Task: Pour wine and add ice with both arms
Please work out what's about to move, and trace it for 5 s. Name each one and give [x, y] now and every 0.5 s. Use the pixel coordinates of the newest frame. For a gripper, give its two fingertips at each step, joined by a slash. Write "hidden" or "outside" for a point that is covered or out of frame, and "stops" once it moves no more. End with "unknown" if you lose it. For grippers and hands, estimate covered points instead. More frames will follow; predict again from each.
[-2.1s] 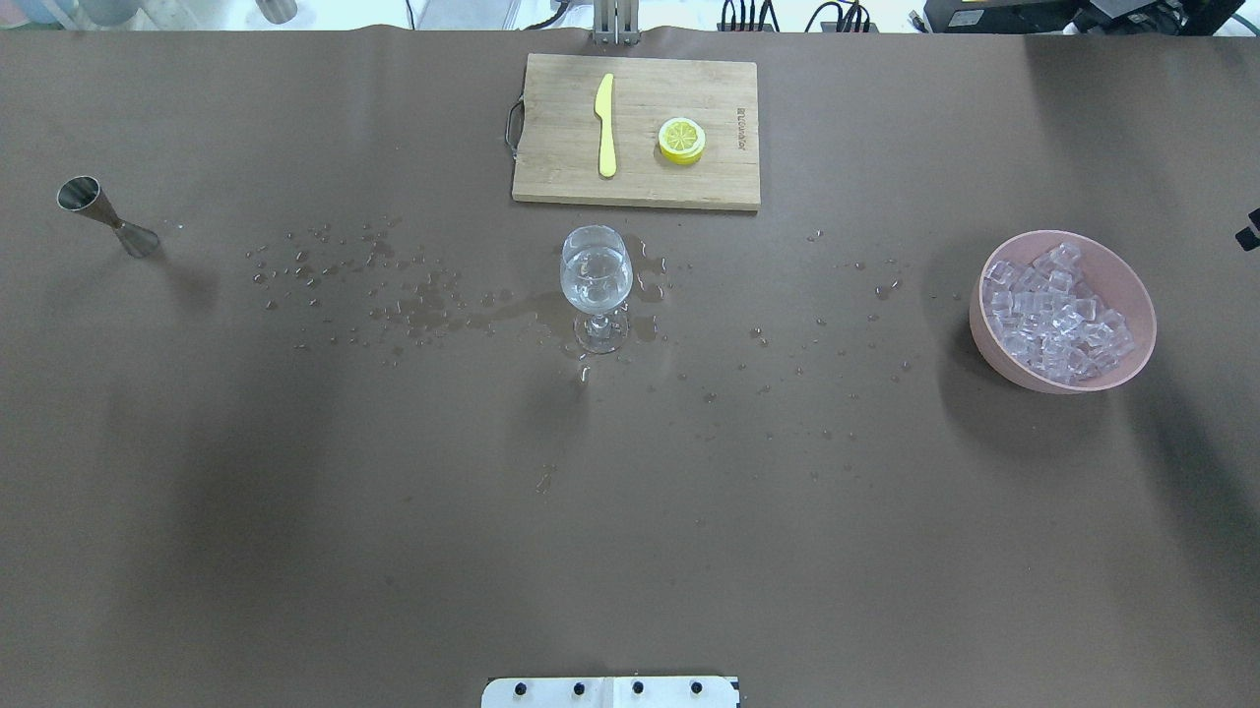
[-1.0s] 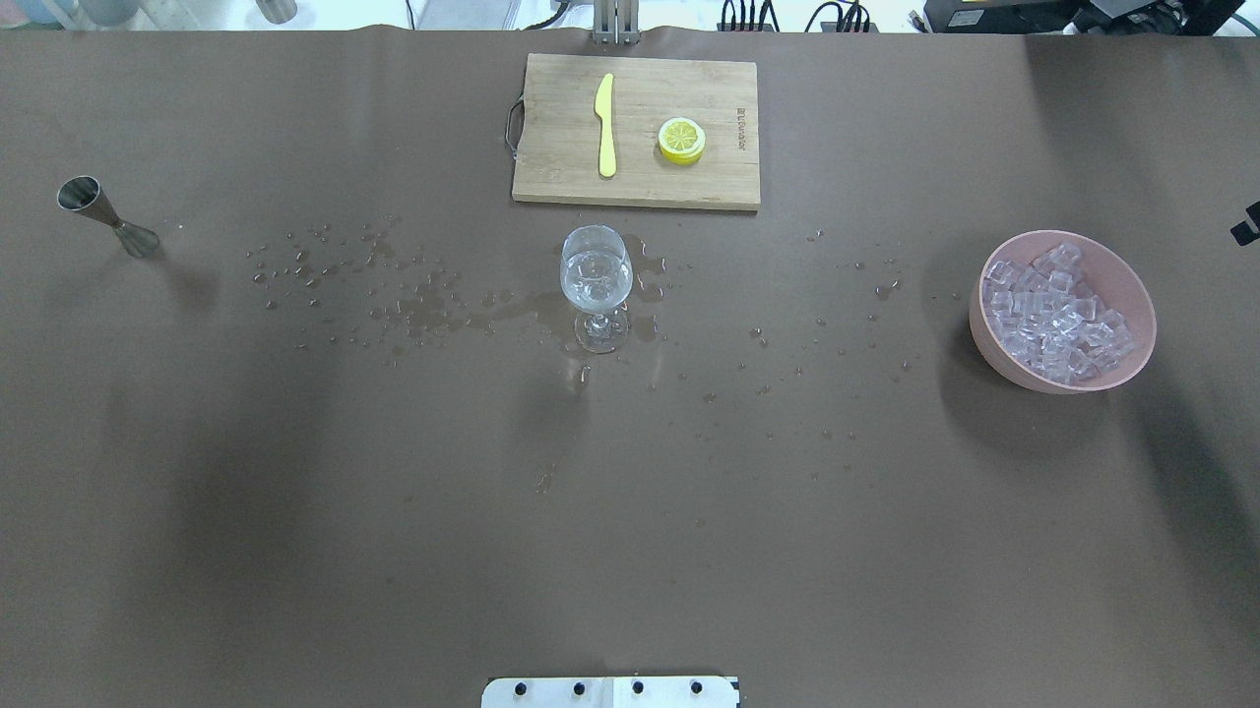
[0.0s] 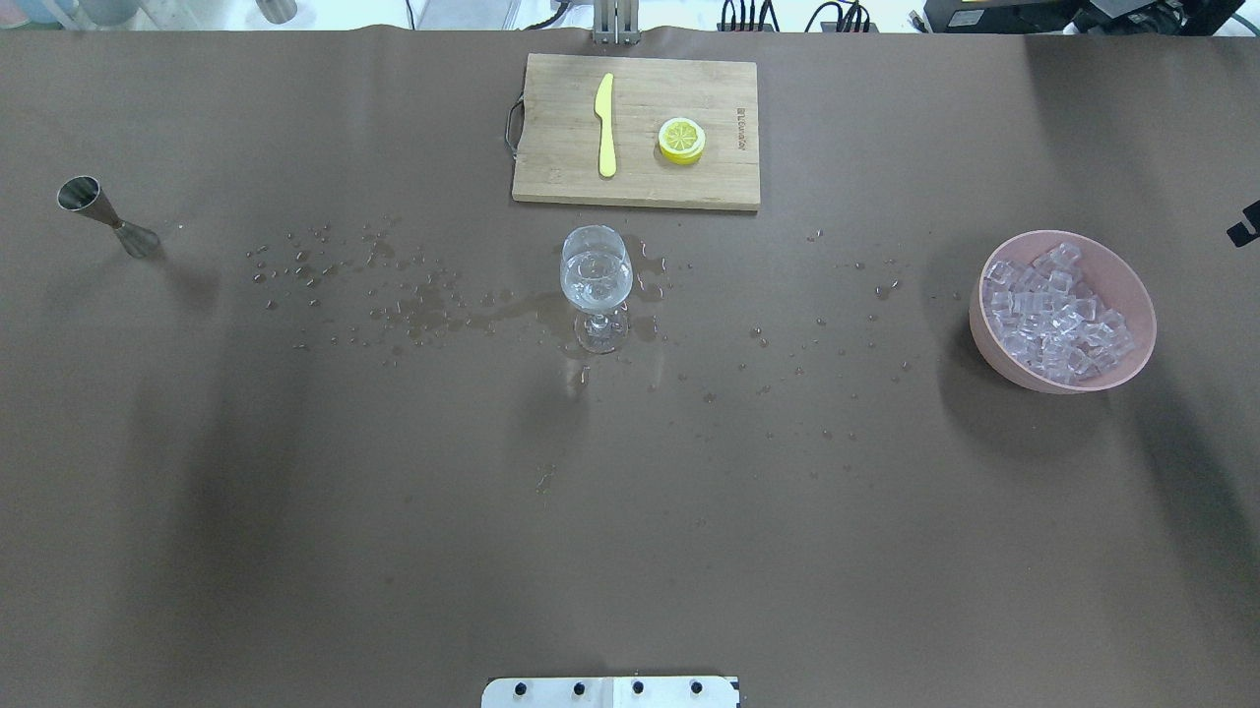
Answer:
robot's left gripper: outside outside outside outside outside outside/[13, 197] [4, 173]/[68, 197] [32, 189]/[95, 212] [40, 209]/[98, 227] [45, 199]/[106, 208] [62, 203]/[130, 212]

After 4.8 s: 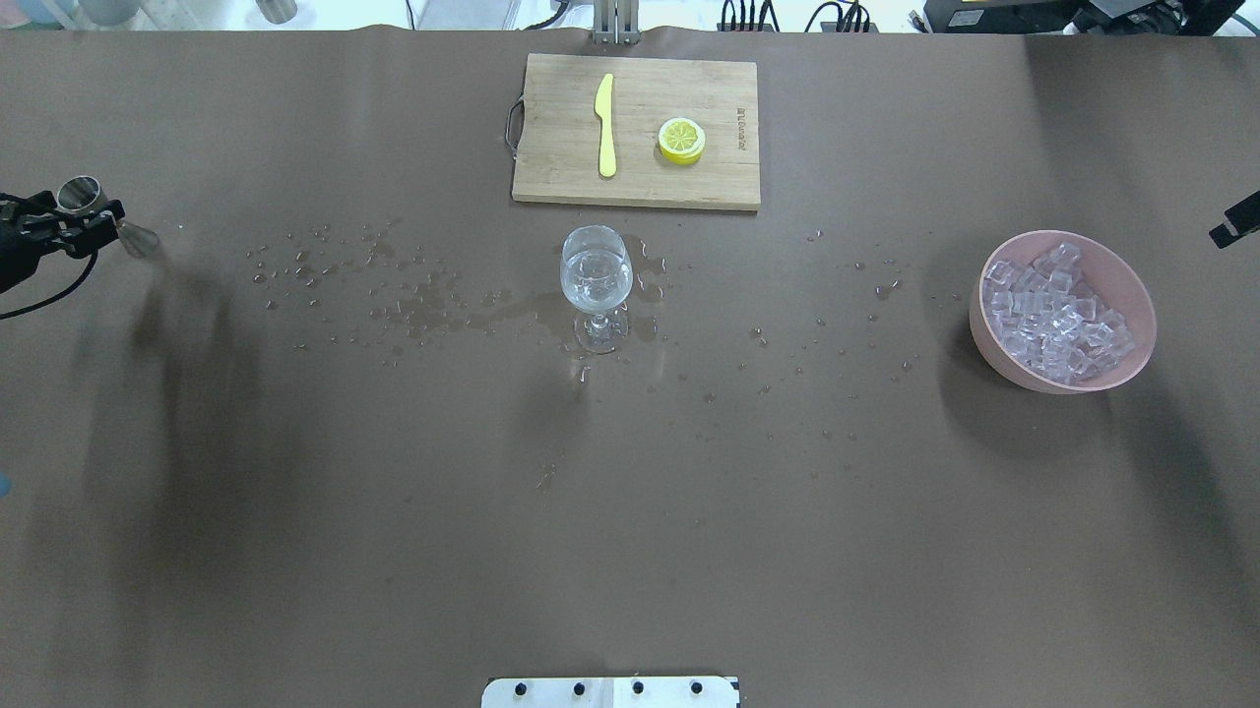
steel jigger: [108, 216] [108, 216] [108, 216] [108, 216] [108, 216] [108, 216] [108, 216] [108, 212] [112, 207] [135, 176] [178, 145]
robot's left gripper: [58, 198]/[122, 207] [75, 206]/[143, 216] [100, 206]/[166, 216] [103, 215]/[167, 224] [107, 217]/[163, 225] [109, 215]/[163, 220] [100, 206]/[155, 211] [110, 202]/[141, 204] [118, 197]/[138, 199] [148, 161]/[168, 165] [180, 130]/[200, 133]

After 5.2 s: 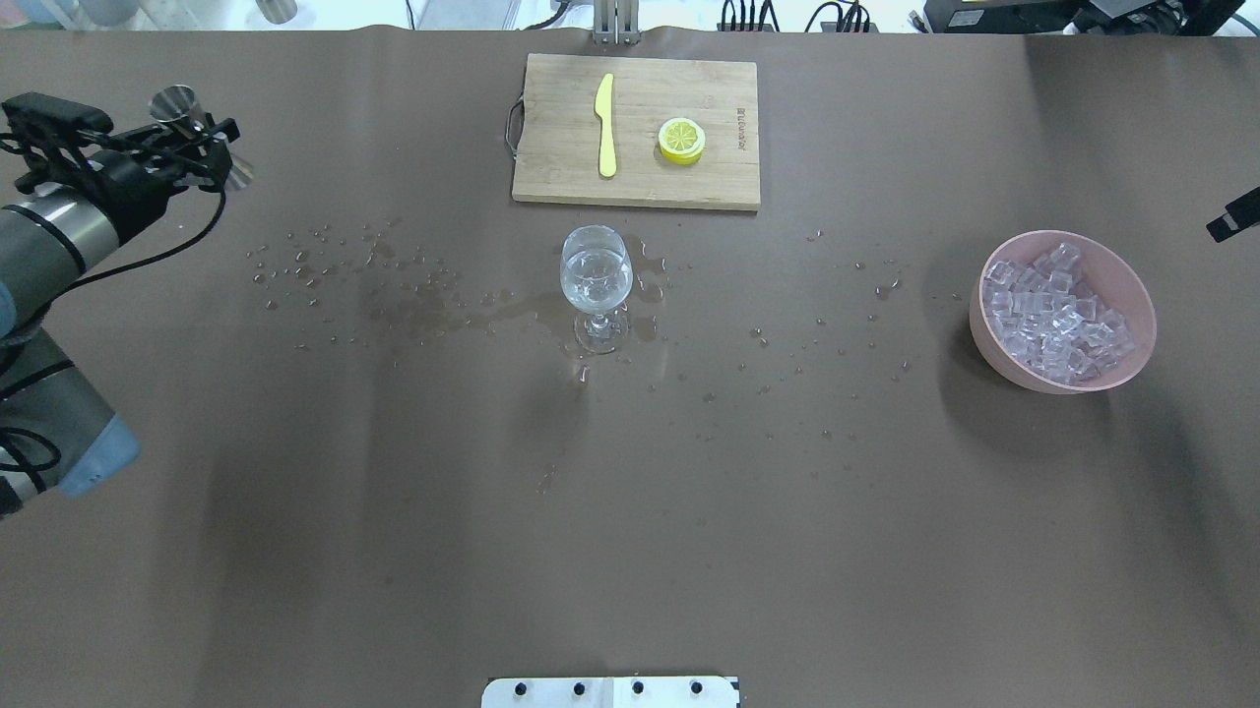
steel jigger: [201, 136] [322, 169] [414, 188] [501, 206] [536, 208] [540, 201] stops
robot's left gripper: [217, 123]/[237, 128] [347, 150]/[367, 162] [456, 195]/[478, 208] [510, 186]/[530, 203] [538, 168]/[556, 188] [548, 160]/[562, 183] [546, 158]/[556, 182] [544, 171]/[550, 195] [543, 173]/[545, 198] [545, 174]/[545, 198] [558, 168]/[553, 193]

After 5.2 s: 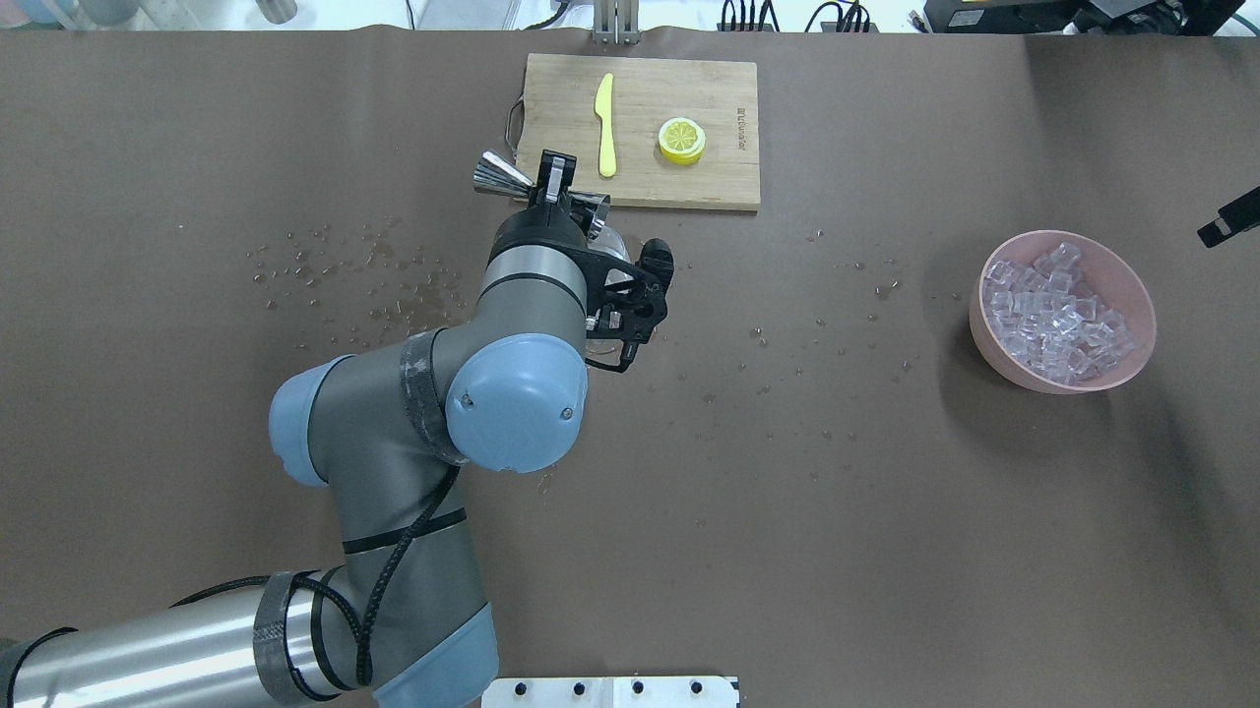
steel jigger: [541, 193] [493, 168] [415, 143] [269, 117] [134, 95] [132, 130] [126, 155] [127, 170] [129, 184] [130, 197] [130, 197]
robot's left gripper: [556, 169]/[551, 194] [550, 150]/[545, 176] [421, 115]/[434, 140] [266, 94]/[291, 112] [137, 85]/[165, 92] [142, 119]/[165, 123] [128, 144]/[150, 144] [134, 159]/[155, 158] [129, 171]/[151, 171] [96, 184]/[159, 184] [63, 233]/[131, 236]
robot's right gripper: [1207, 237]/outside [1207, 237]/outside [1207, 239]/outside [1207, 239]/outside [1208, 237]/outside [1205, 233]/outside [1196, 236]/[1255, 212] [1191, 237]/[1250, 212] [1189, 237]/[1248, 212] [1189, 236]/[1248, 211] [1177, 223]/[1235, 197]

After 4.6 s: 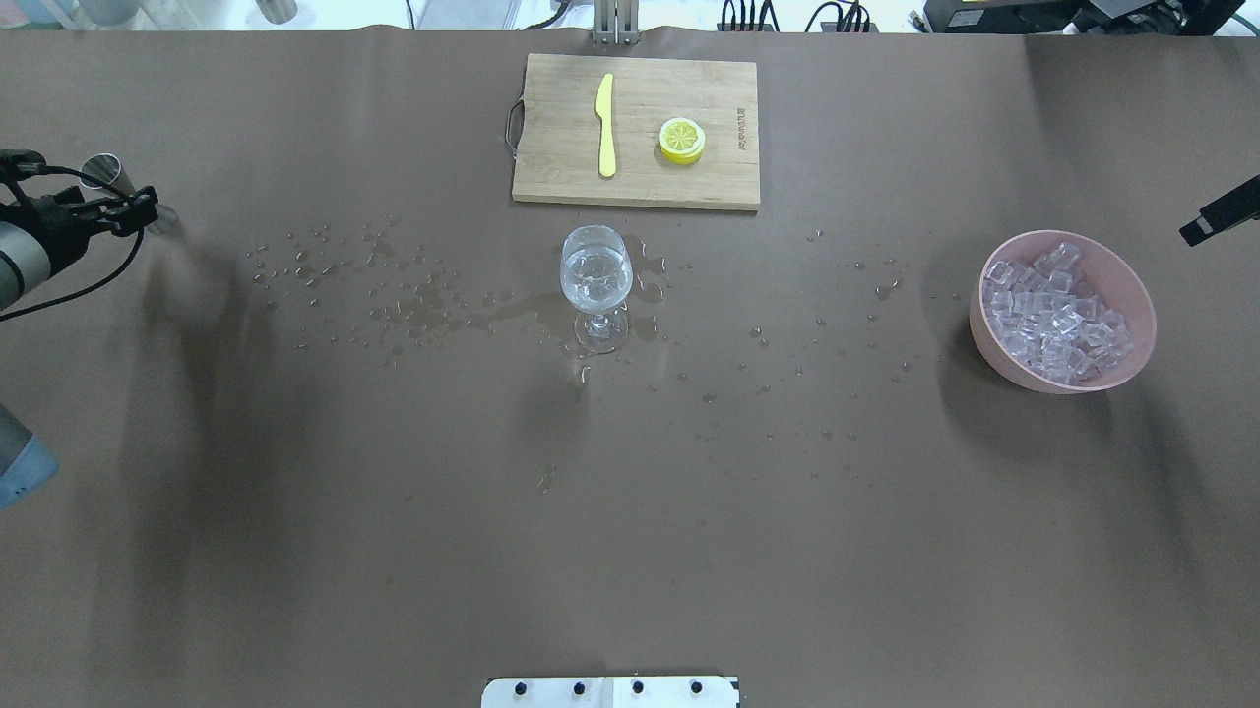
clear ice cube: [1051, 317] [1051, 317] [1051, 317] [1051, 317] [1051, 317] [1051, 317] [1053, 320] [942, 299] [808, 273] [672, 248] [573, 250]
robot's left gripper: [85, 193]/[154, 194] [53, 252]/[119, 256] outside/[31, 276] outside/[13, 282] outside/[22, 319] outside outside outside outside outside outside
robot's right gripper: [1188, 235]/[1247, 210] [1167, 218]/[1224, 191] [1060, 239]/[1124, 219] [1039, 302]/[1105, 279] [1036, 313]/[1102, 289] [1039, 317]/[1101, 296] [1045, 322]/[1076, 312] [1028, 297]/[1044, 292] [893, 232]/[912, 234] [657, 243]/[679, 249] [556, 250]/[580, 256]

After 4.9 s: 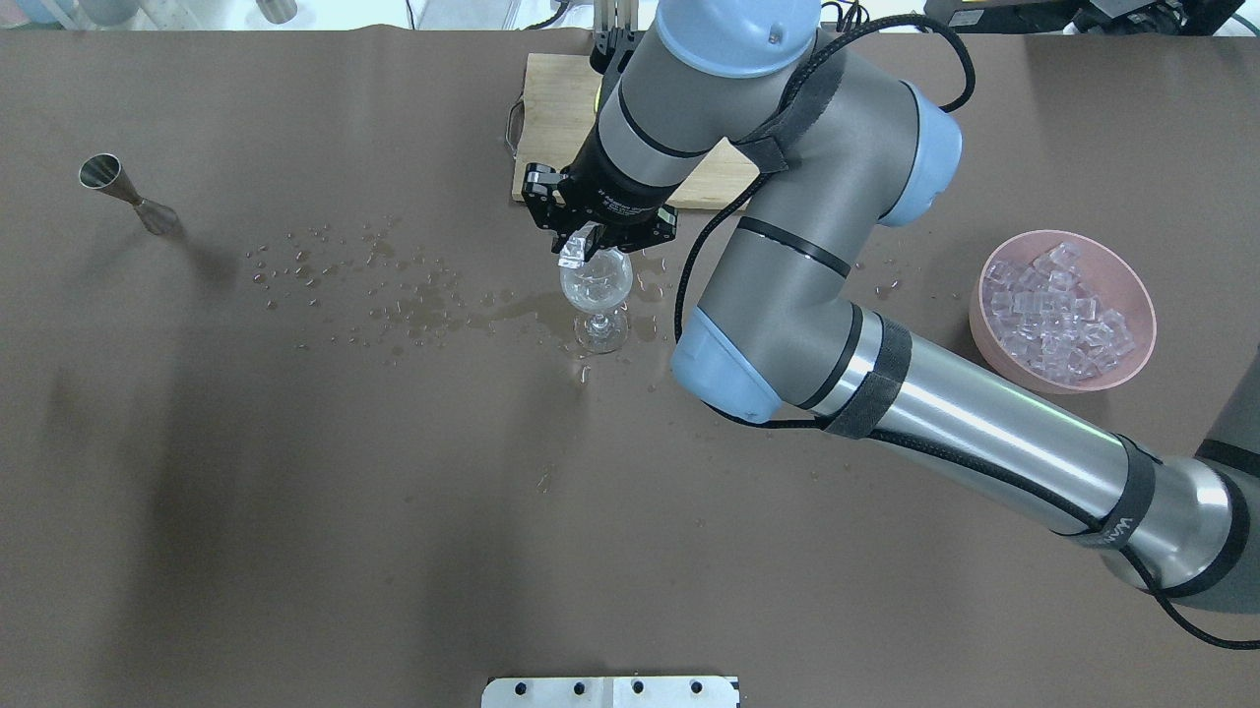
clear ice cube: [573, 252] [574, 243] [582, 237] [592, 268] stops
robot's right gripper: [560, 248]/[584, 255] [555, 246]/[578, 253] [570, 229]/[595, 236] [571, 215]/[639, 234] [768, 201]/[844, 213] [999, 209]/[1068, 206] [1161, 235]/[1222, 216] [1193, 238]/[1251, 217] [1192, 238]/[1250, 218] [1200, 245]/[1258, 225] [1213, 245]/outside

